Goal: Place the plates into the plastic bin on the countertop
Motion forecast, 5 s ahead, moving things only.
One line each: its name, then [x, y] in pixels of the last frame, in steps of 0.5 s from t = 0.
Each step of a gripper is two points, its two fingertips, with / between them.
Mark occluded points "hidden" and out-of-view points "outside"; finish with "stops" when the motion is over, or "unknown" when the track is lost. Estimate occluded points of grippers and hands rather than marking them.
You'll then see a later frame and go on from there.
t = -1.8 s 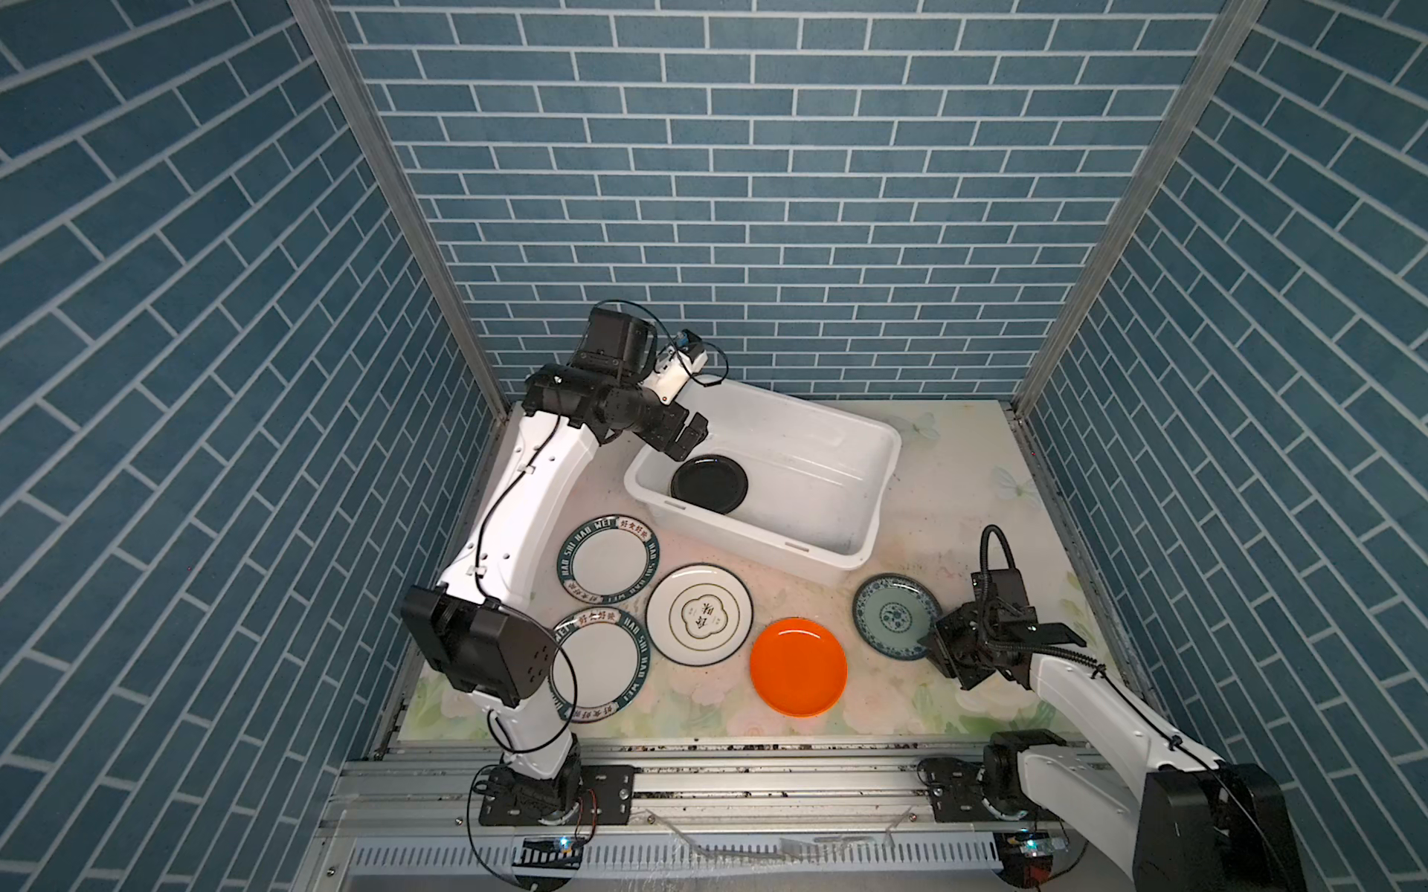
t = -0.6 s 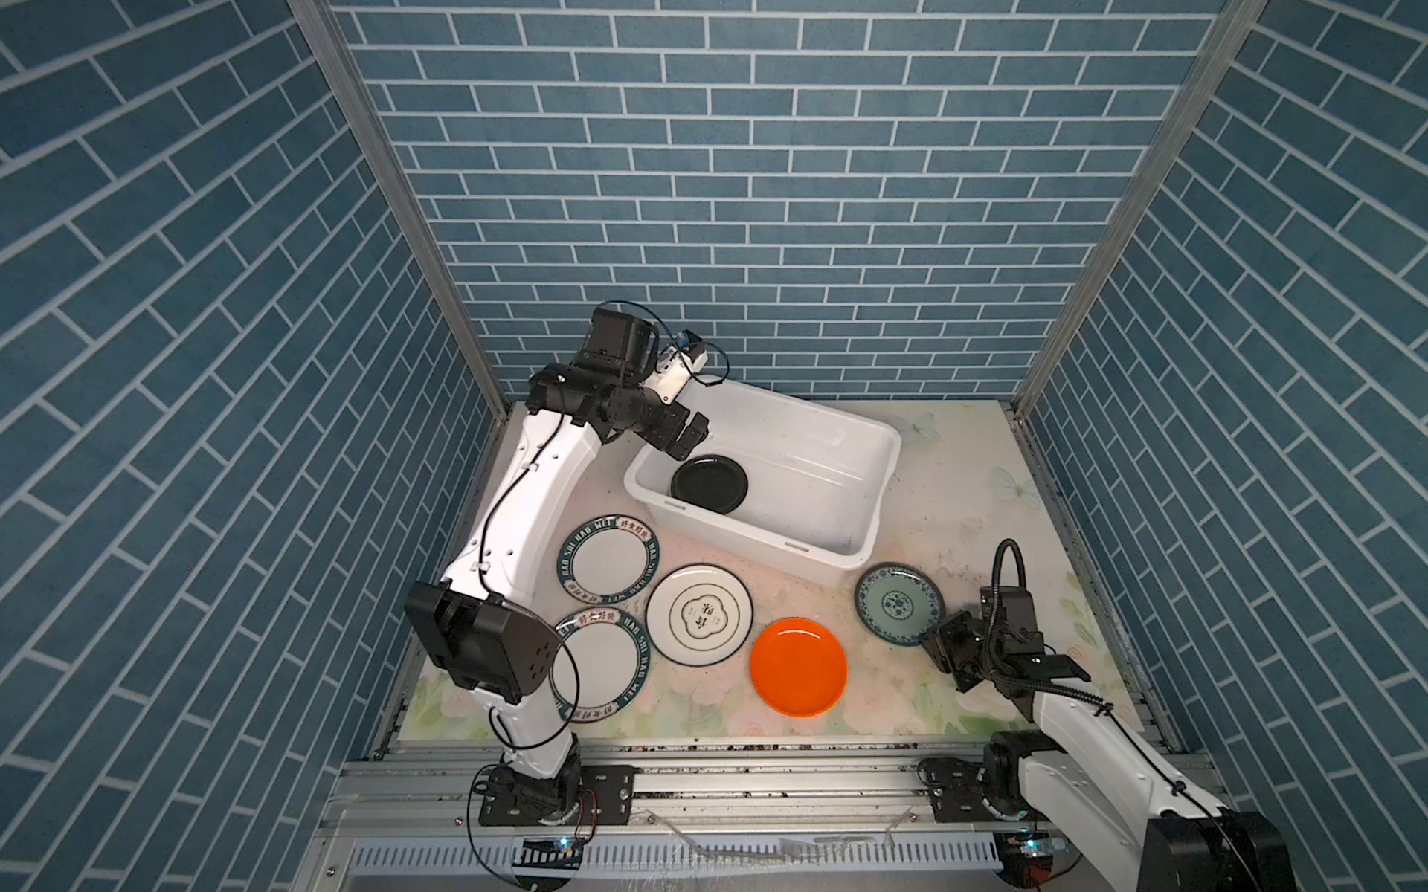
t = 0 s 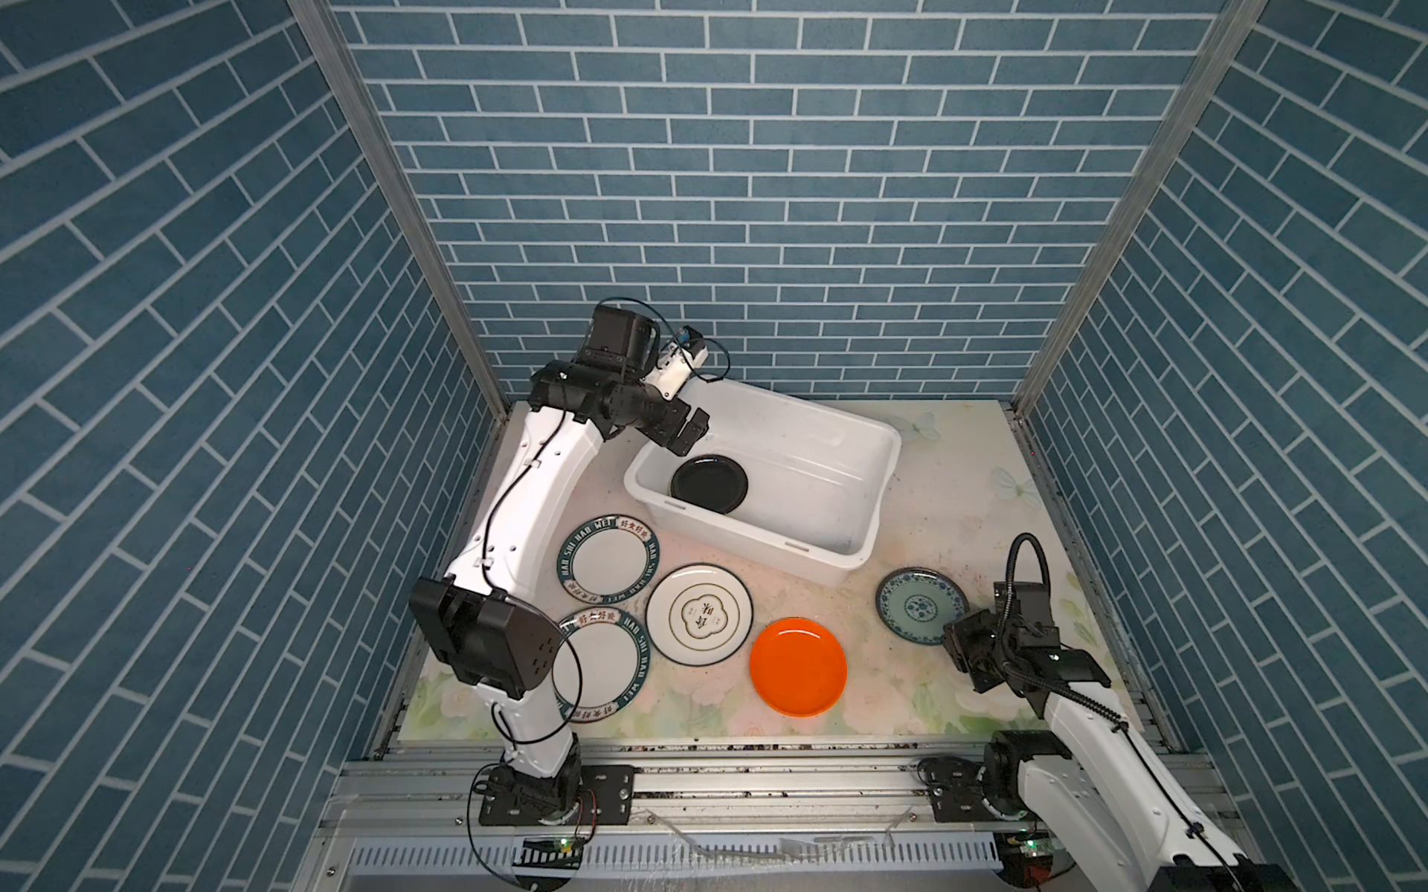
green patterned plate: [921, 604] [943, 586] [957, 556] [964, 518] [960, 486] [941, 449] [868, 418] [791, 414] [736, 441] [717, 464] [712, 478]
robot's right gripper: [944, 639]/[945, 641] [964, 621]/[965, 623] [986, 582]/[986, 584] [994, 549]/[995, 550] [992, 516]/[993, 518] [975, 473]/[976, 474] [907, 426]/[909, 427] [821, 423]/[823, 423] [767, 446]/[768, 446] [748, 470]/[750, 471] [744, 479]/[745, 480]

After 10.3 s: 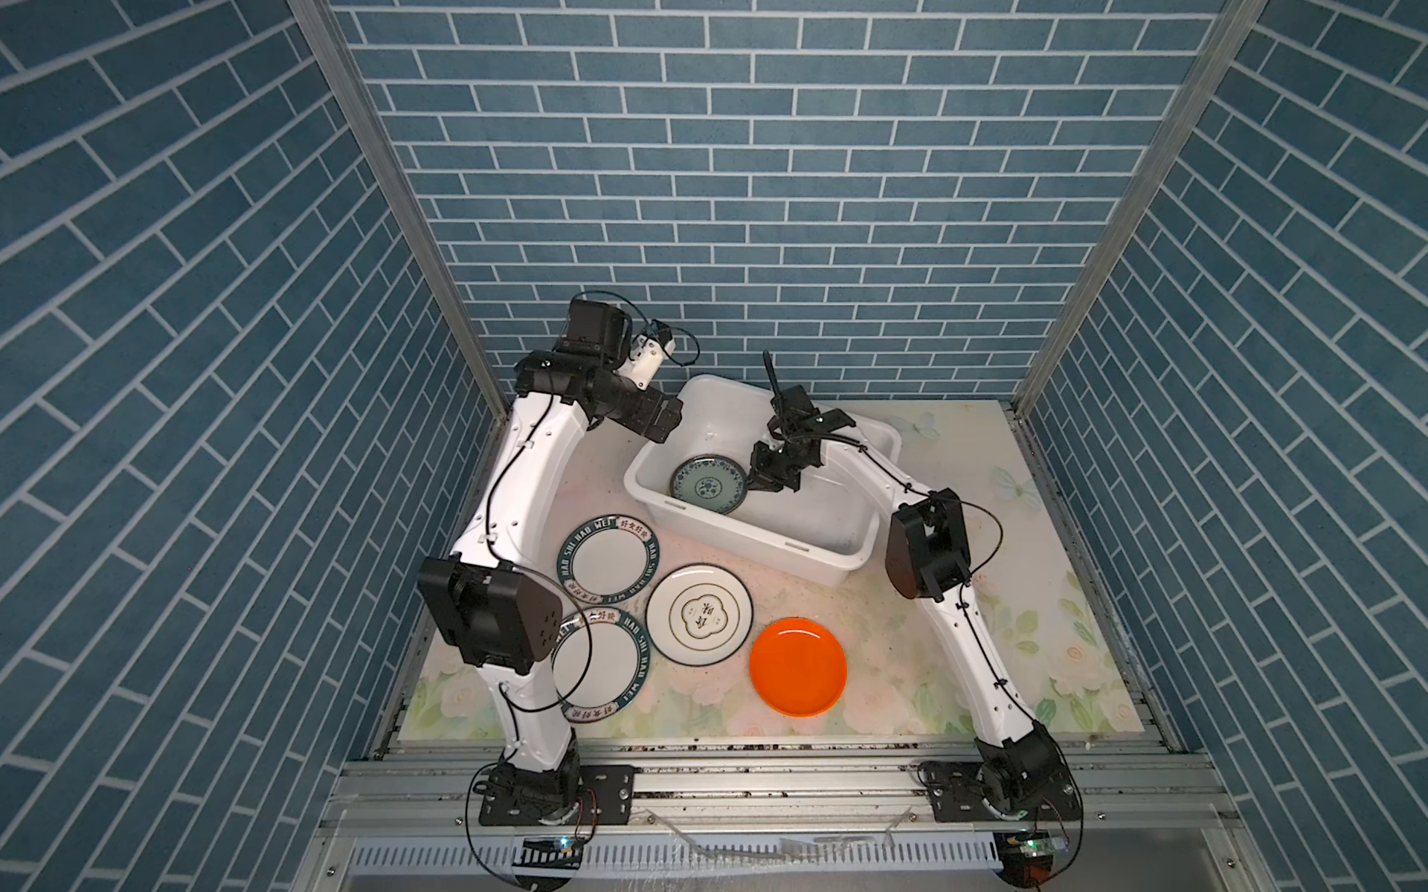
robot's left gripper: [628, 394]/[677, 421] [626, 393]/[676, 420] [629, 392]/[679, 419] [648, 395]/[694, 423] [698, 409]/[734, 439] [715, 407]/[754, 447] stops
robot's right gripper: [742, 485]/[745, 487] [746, 470]/[754, 473] [784, 417]/[792, 420] [870, 472]/[881, 476] [885, 574]/[897, 580] [872, 627]/[885, 634] [870, 641]/[884, 649] [852, 655]/[868, 662] [839, 663]/[854, 667] stops

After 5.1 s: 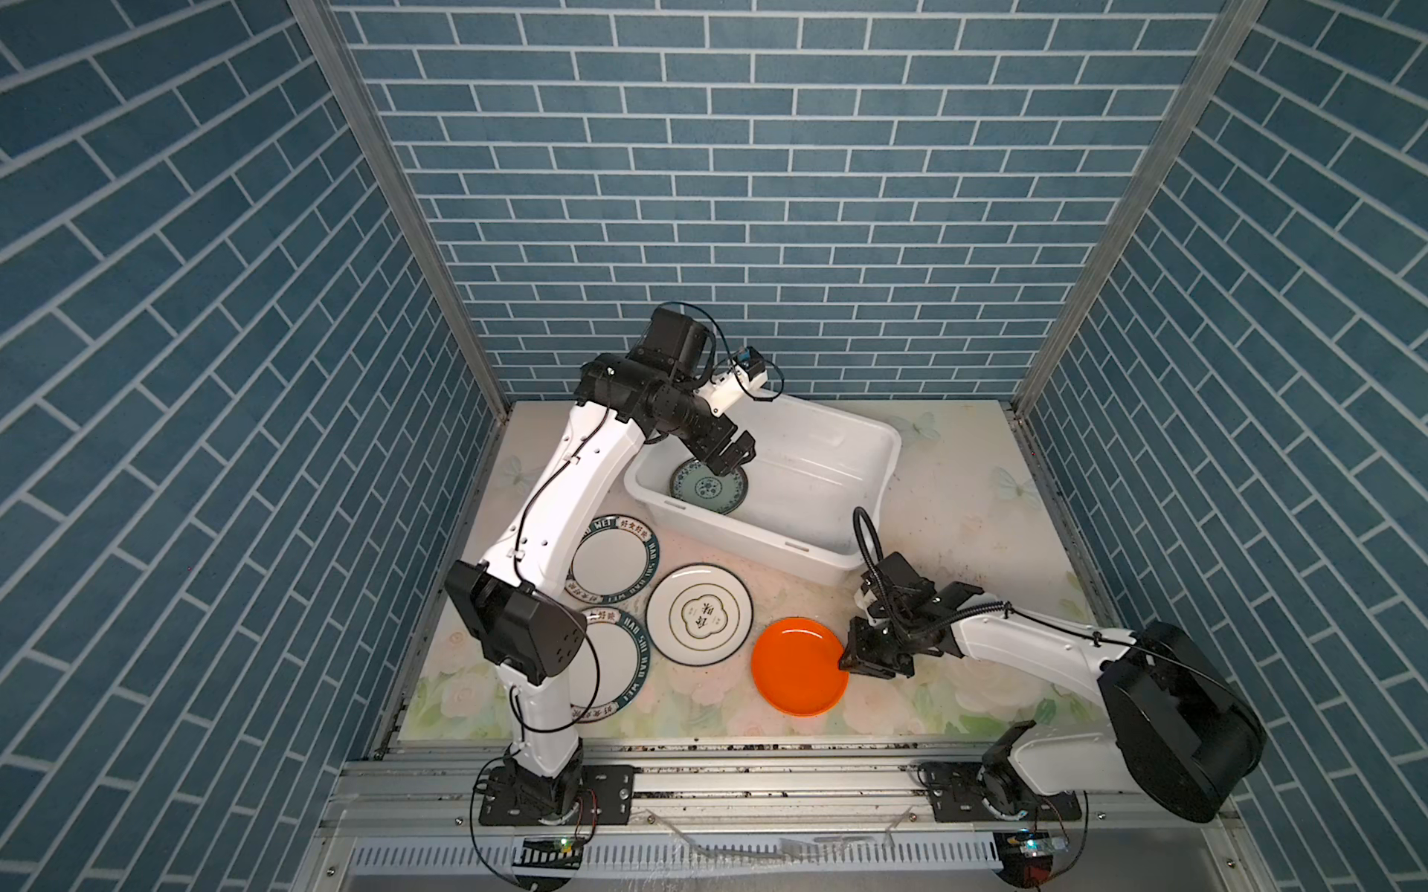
orange plate: [799, 667] [806, 667] [806, 662] [803, 662] [799, 660] [811, 668] [804, 651] [801, 643] [784, 598] [760, 532] [741, 475]
robot's left gripper: [713, 415]/[751, 457] [712, 417]/[750, 459] [712, 421]/[750, 462] [710, 419]/[749, 461] [709, 419]/[747, 461] [703, 413]/[744, 456] [693, 403]/[737, 444] [678, 394]/[724, 435] [635, 382]/[686, 417] [603, 376]/[658, 406] [604, 371]/[658, 403]
robot's right gripper: [840, 667]/[849, 670] [849, 669]/[857, 671] [844, 669]/[852, 671] [839, 667]/[845, 669] [839, 666]/[840, 667] [853, 673]/[854, 673] [845, 654]/[847, 654] [846, 645]/[848, 645] [830, 613]/[831, 613] [795, 554]/[796, 555] [785, 467]/[786, 468]

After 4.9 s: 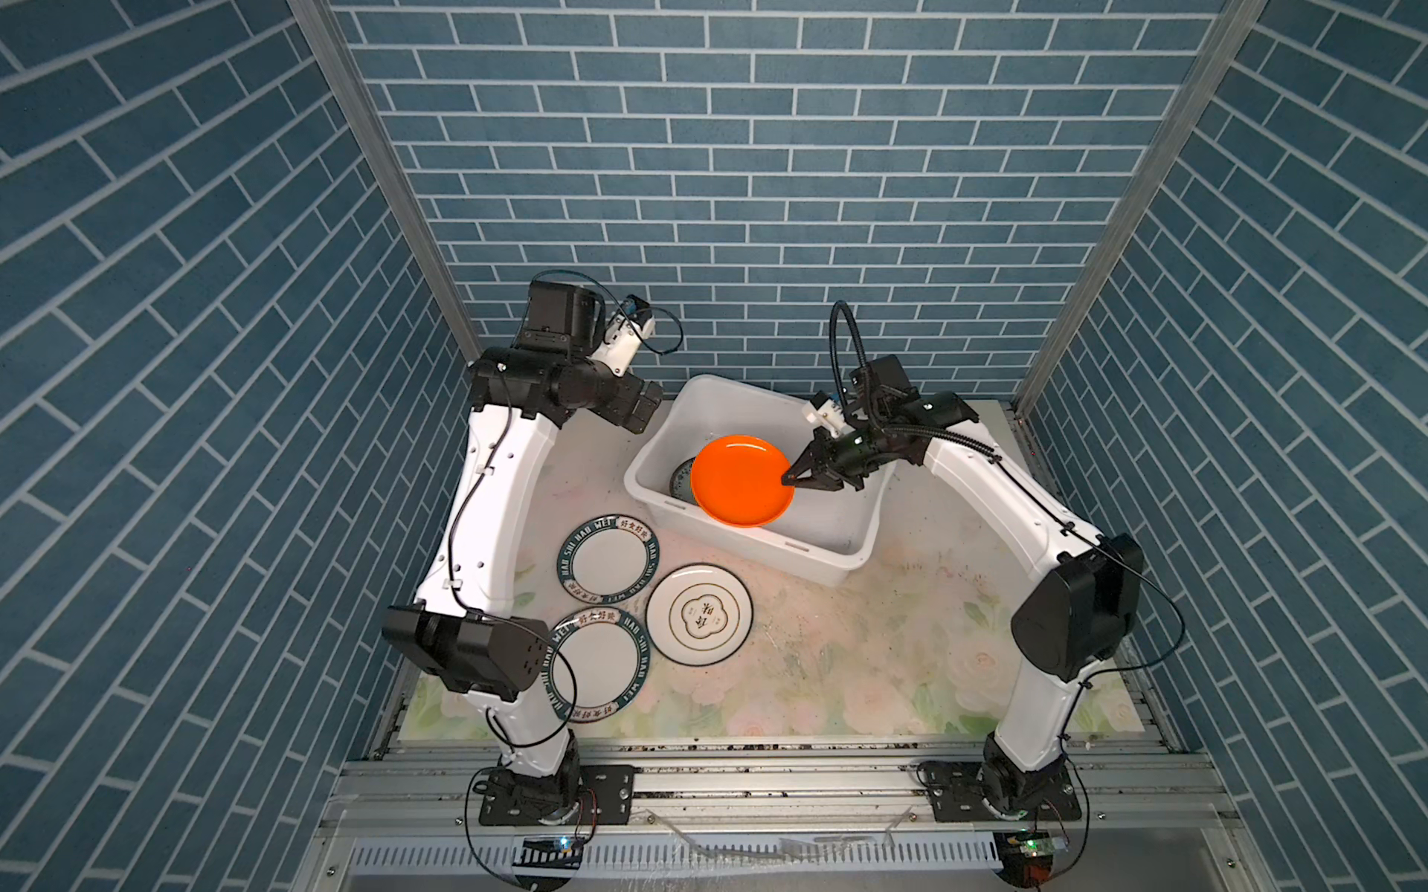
orange plate: [741, 479] [743, 455] [743, 462] [732, 466] [721, 473] [714, 479] stops
robot's right gripper: [784, 481]/[786, 482] [779, 456]/[780, 456] [775, 461]/[776, 462] [761, 467]/[762, 468] [752, 470]/[754, 471] [745, 480]/[747, 480] stops

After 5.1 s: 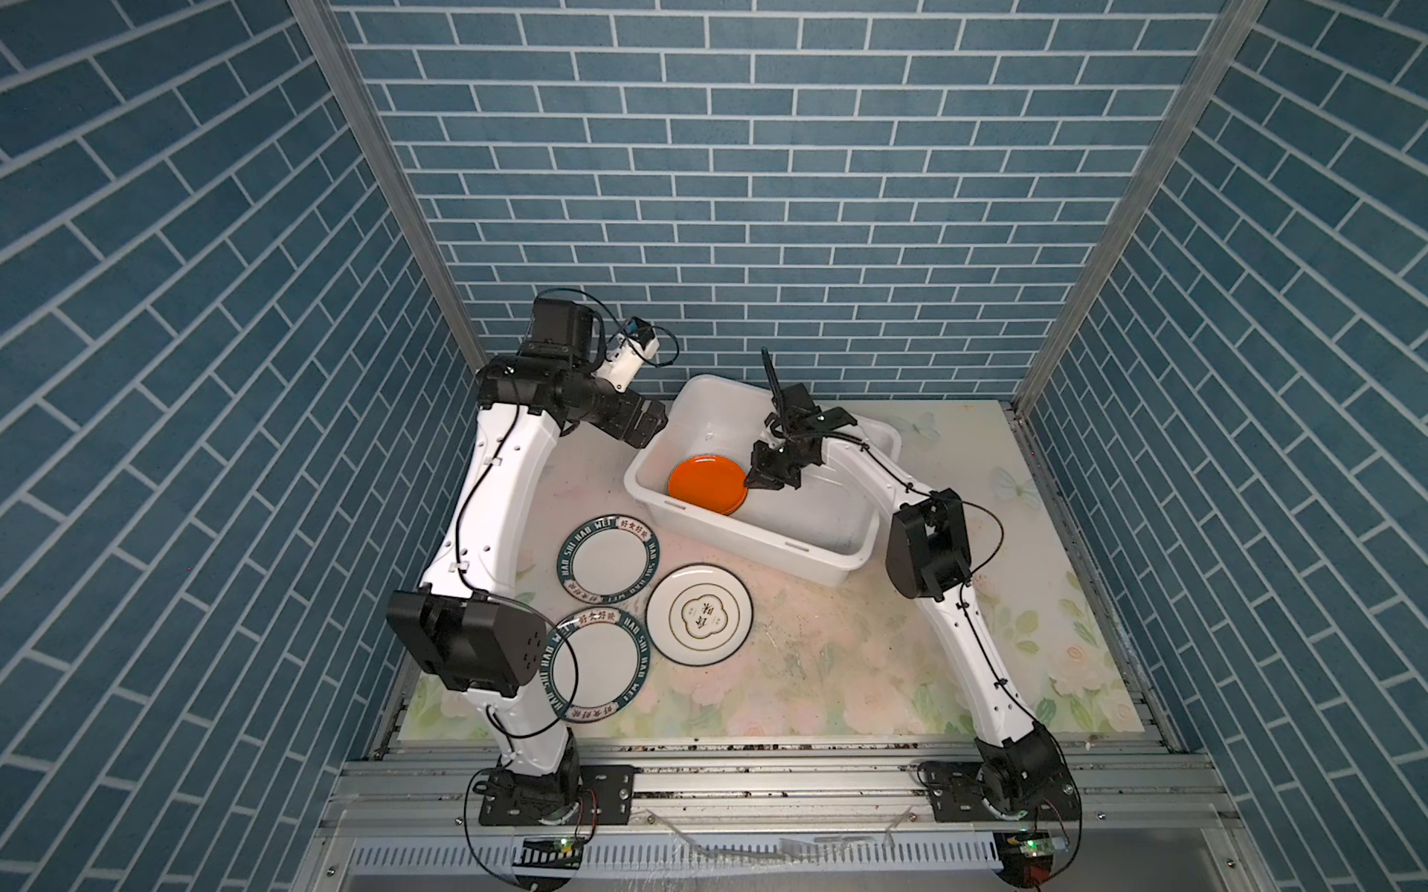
robot's left gripper: [614, 394]/[664, 423] [613, 389]/[663, 418] [615, 388]/[666, 415] [624, 390]/[672, 411] [618, 421]/[666, 441] [614, 449]/[665, 473] [624, 458]/[672, 483] [627, 456]/[675, 483] stops
robot's right gripper: [742, 484]/[745, 485] [752, 448]/[759, 450] [785, 436]/[796, 439] [788, 525]/[802, 526] [773, 612]/[787, 609] [744, 633]/[759, 630] [746, 630]/[763, 628] [743, 627]/[759, 628] [736, 622]/[749, 623] [743, 618]/[747, 619] [748, 615]/[749, 615]

